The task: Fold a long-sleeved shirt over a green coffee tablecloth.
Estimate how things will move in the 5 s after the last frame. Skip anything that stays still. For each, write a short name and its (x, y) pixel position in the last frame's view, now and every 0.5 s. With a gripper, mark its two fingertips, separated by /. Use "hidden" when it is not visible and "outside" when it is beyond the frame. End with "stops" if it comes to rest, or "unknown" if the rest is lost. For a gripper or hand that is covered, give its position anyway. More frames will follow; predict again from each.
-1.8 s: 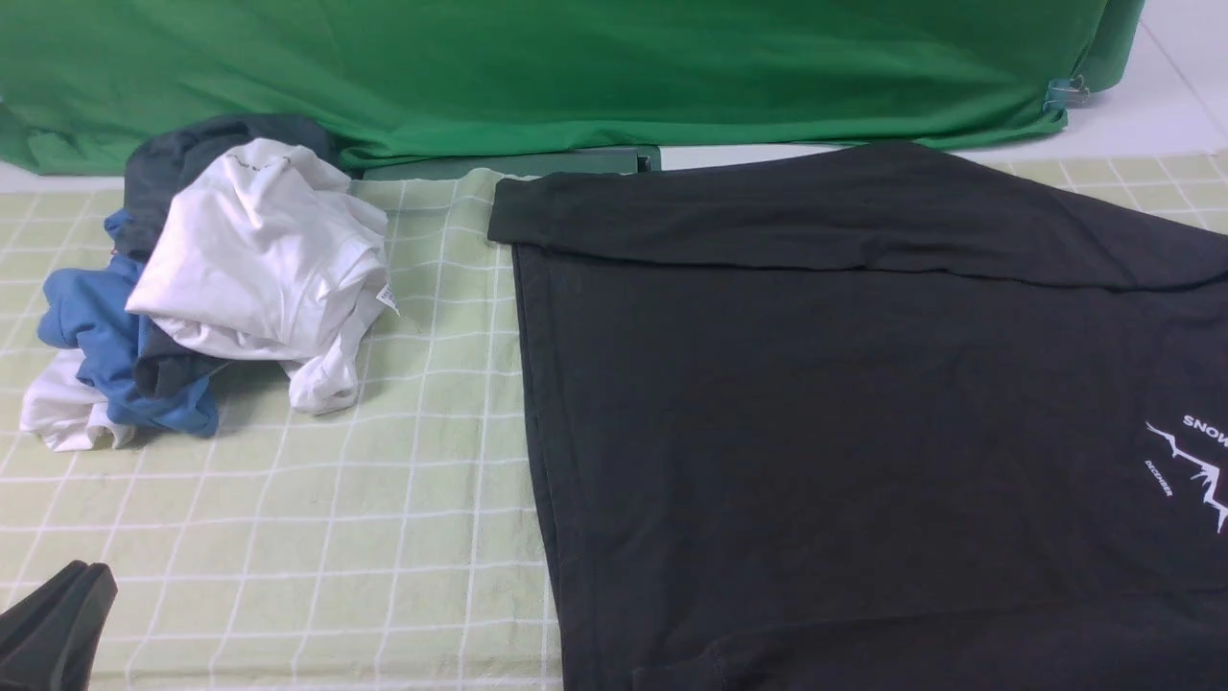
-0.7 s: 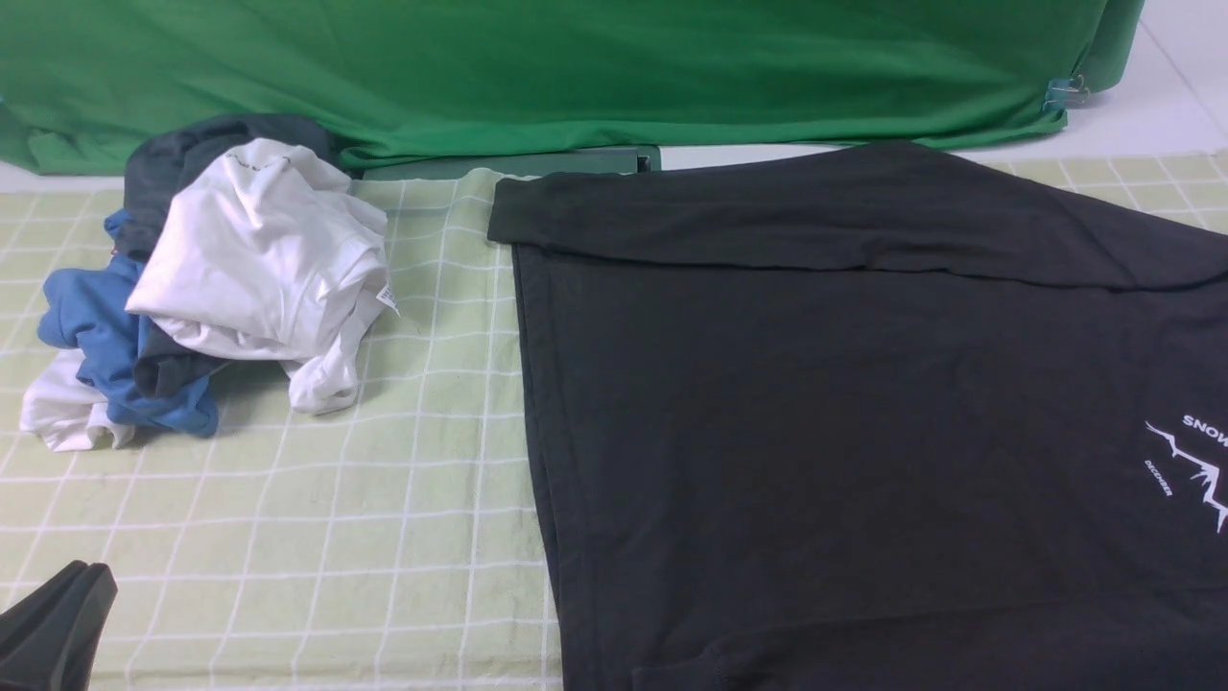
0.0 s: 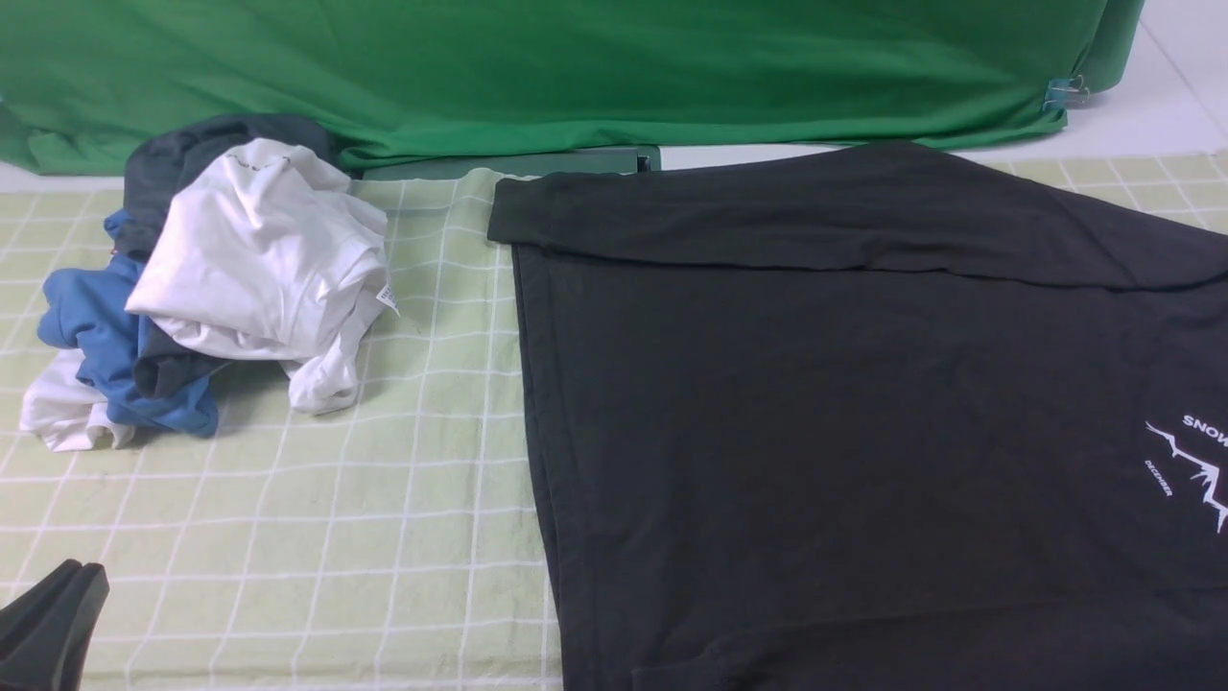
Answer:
robot's left gripper: (80, 580)/(84, 581) (106, 539)/(106, 537) outside (137, 286)/(140, 285) (594, 653)/(599, 655) outside (645, 683)/outside (670, 673)/(673, 674) (639, 322)/(642, 322) (576, 338)/(580, 337) (477, 149)/(523, 126)

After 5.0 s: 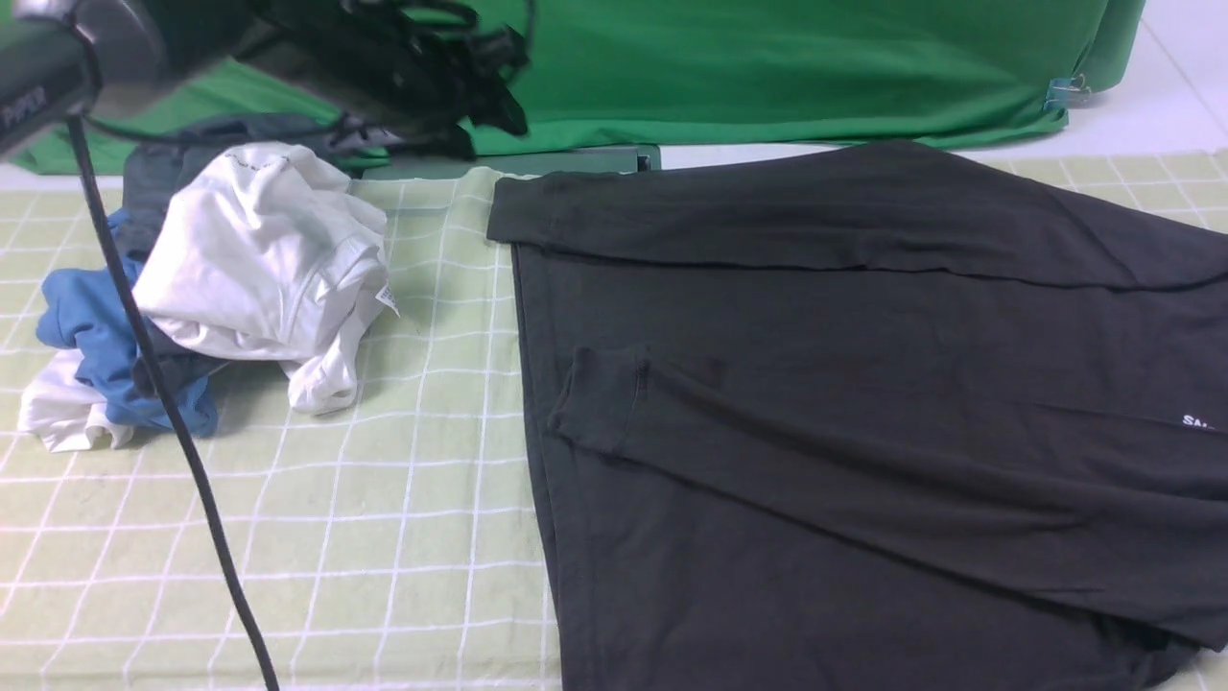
dark long-sleeved shirt: (875, 426) (875, 426) (875, 426) (873, 429) (870, 433) (869, 440) (867, 445) (867, 445) (867, 445) (862, 449) (858, 451)
robot's left gripper: (477, 149)/(523, 126) (485, 235)/(527, 214) (506, 218)/(518, 212) (501, 99)/(504, 97) (513, 139)/(517, 137) (564, 527)/(569, 527) (539, 582)/(605, 580) outside outside outside outside

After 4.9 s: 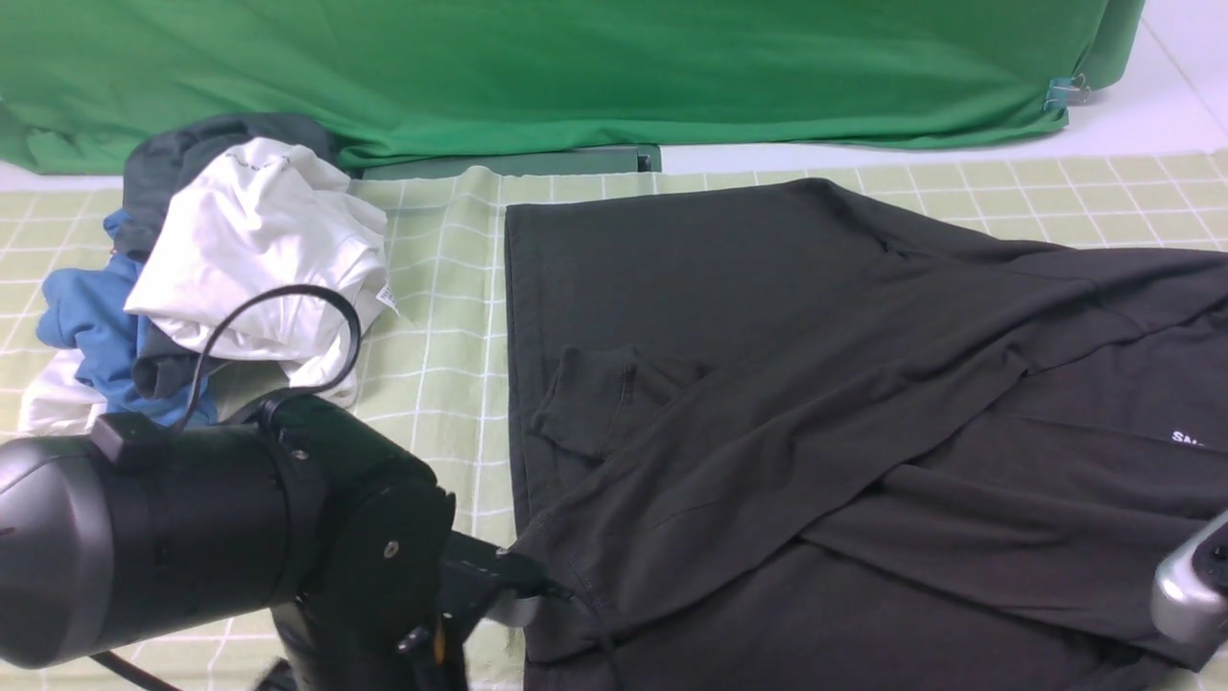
dark long-sleeved shirt: (858, 451) (858, 451) (858, 451) (858, 451) (854, 454) (815, 470) (785, 482) (783, 484) (782, 490) (779, 510) (783, 507)
robot's left gripper: outside outside outside outside outside outside outside outside outside outside (396, 682)/(400, 682)
robot's right gripper: outside outside outside/(1211, 655) outside/(1210, 652) outside/(1209, 651) outside/(1208, 649) outside/(1122, 677) outside outside outside (1101, 650)/(1107, 643)

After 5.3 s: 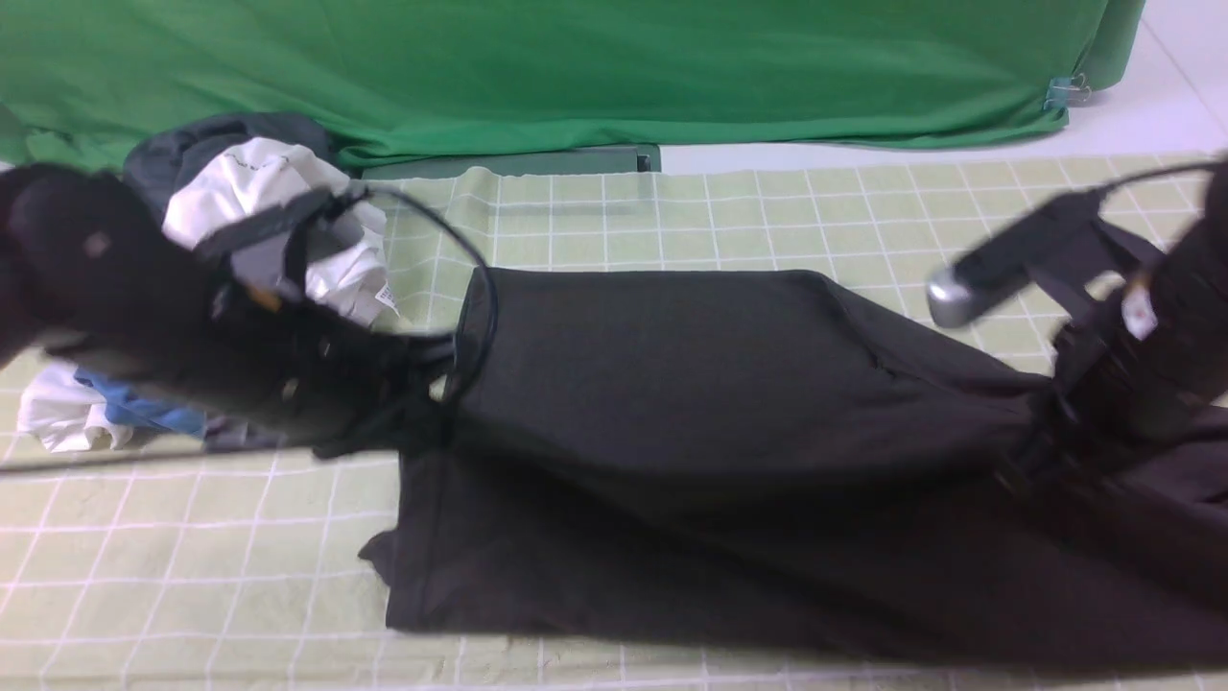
dark long-sleeved shirt: (798, 480) (784, 420) (777, 388) (777, 384) (777, 384) (777, 384) (776, 382) (775, 380) (780, 383) (791, 390) (791, 390)
robot's left gripper: (433, 434)/(437, 433) (442, 309)/(445, 308) (460, 264)/(463, 263) (433, 241)/(463, 227) (432, 162)/(476, 142) (590, 331)/(591, 330) (584, 98)/(586, 97) (579, 15)/(583, 14) (575, 225)/(582, 223) (561, 228)/(571, 227) (478, 327)/(493, 327)
robot's right gripper: (1035, 452)/(1042, 448) (901, 326)/(907, 323) (874, 272)/(881, 269) (862, 225)/(911, 204) (1096, 156)/(1097, 156) (1123, 297)/(1123, 297) outside outside outside outside outside

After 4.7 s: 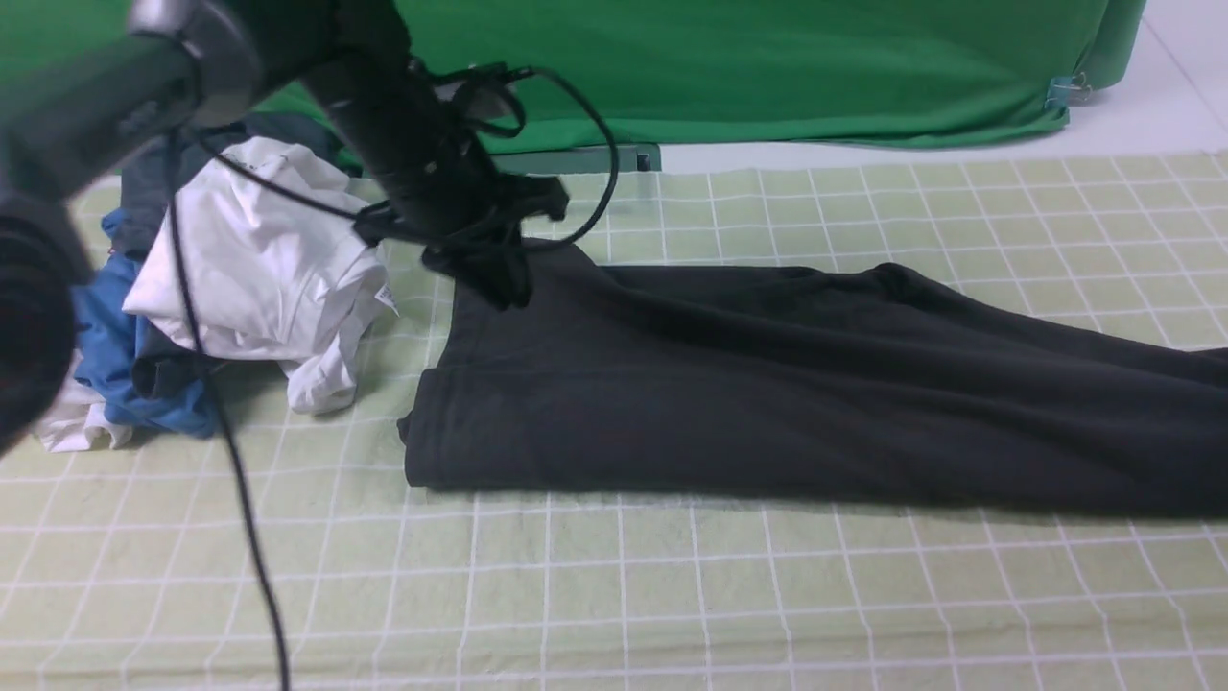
robot's left gripper: (511, 298)/(522, 297) (463, 340)/(485, 339) (464, 323)/(499, 322) (340, 379)/(372, 385) (233, 372)/(242, 369) (243, 352)/(252, 350) (261, 343)/(270, 339) (403, 414)/(439, 413) (488, 489)/(542, 482) (522, 482)/(529, 481) (539, 473)/(541, 473)
robot's right gripper: outside outside outside outside (1058, 104)/(1062, 104) (625, 214)/(630, 214) (533, 319)/(592, 305) (837, 304)/(901, 272) (959, 522)/(1019, 494) (957, 479)/(971, 472) (971, 469)/(981, 465)

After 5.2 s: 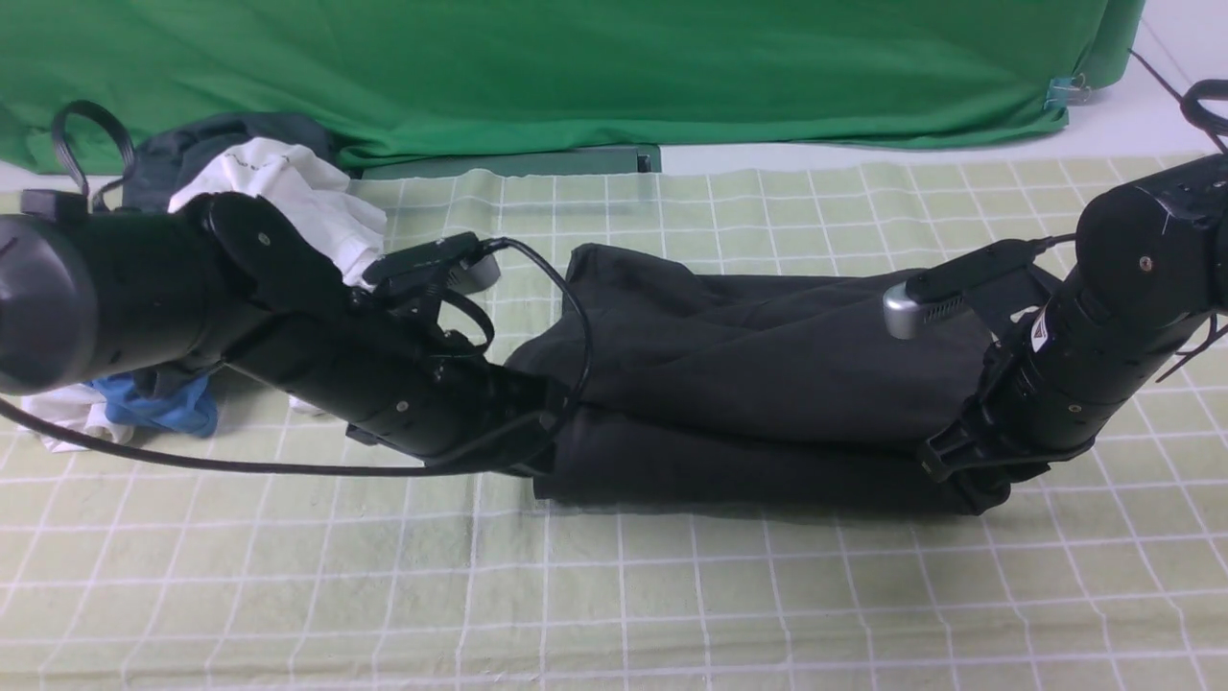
dark long-sleeved shirt: (769, 392) (771, 392) (771, 392) (776, 420) (780, 448) (782, 465) stops
robot's left gripper: (539, 464)/(548, 464) (539, 491)/(585, 491) (560, 494)/(579, 493) (595, 613)/(599, 614) (555, 609)/(567, 611) (515, 474)/(574, 483) (506, 432)/(568, 441) (523, 421)/(550, 426) (529, 419)/(535, 420) (531, 409)/(537, 411) (530, 409)/(537, 411)
robot's right gripper: (972, 469)/(981, 465) (972, 470)/(981, 466) (972, 469)/(981, 465) (1012, 515)/(1021, 510) (1004, 536)/(1053, 514) (1100, 473)/(1123, 463) outside outside outside outside outside

